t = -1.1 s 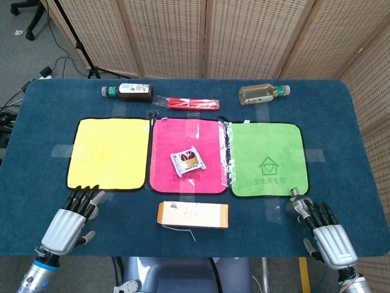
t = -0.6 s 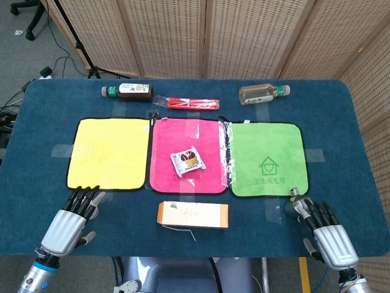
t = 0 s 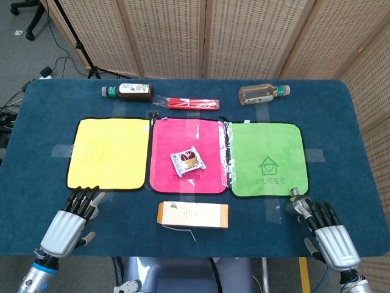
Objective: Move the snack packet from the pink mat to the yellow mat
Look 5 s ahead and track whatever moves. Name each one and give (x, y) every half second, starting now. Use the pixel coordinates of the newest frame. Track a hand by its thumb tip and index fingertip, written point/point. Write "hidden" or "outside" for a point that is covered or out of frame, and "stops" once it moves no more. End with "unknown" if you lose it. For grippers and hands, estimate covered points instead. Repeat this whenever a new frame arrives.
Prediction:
white snack packet: (188, 162) (188, 162) (188, 162) (188, 162) (188, 162) (188, 162) (188, 162) (185, 161) (173, 157) (154, 153) (133, 150)
left robot hand: (94, 233)/(104, 193) (94, 234)/(104, 193) (99, 234)/(110, 194) (105, 224)/(126, 187) (131, 193)/(156, 170) (172, 177)/(190, 160) (194, 176)/(212, 165) (190, 173)/(207, 168) (178, 170)/(192, 163) (158, 166)/(172, 160) (137, 163)/(149, 157)
right robot hand: (306, 239)/(296, 202) (308, 234)/(303, 201) (313, 234)/(310, 200) (313, 233)/(310, 200) (315, 231)/(313, 198) (322, 226)/(322, 192) (328, 222)/(330, 189) (328, 222)/(330, 188) (325, 224)/(327, 190) (321, 225)/(321, 191) (318, 226)/(317, 193)

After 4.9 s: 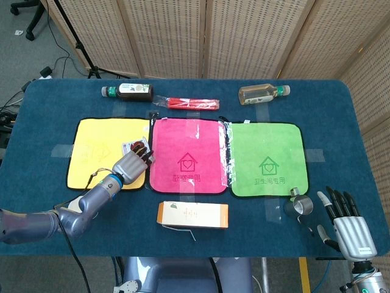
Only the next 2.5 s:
white snack packet: (137, 151) (115, 146) (102, 145) stops
left robot hand: (141, 164)/(154, 159) (118, 160)/(130, 153) (112, 166)/(124, 151) (130, 182)/(149, 148) (103, 217)/(108, 175) (82, 226)/(85, 183)

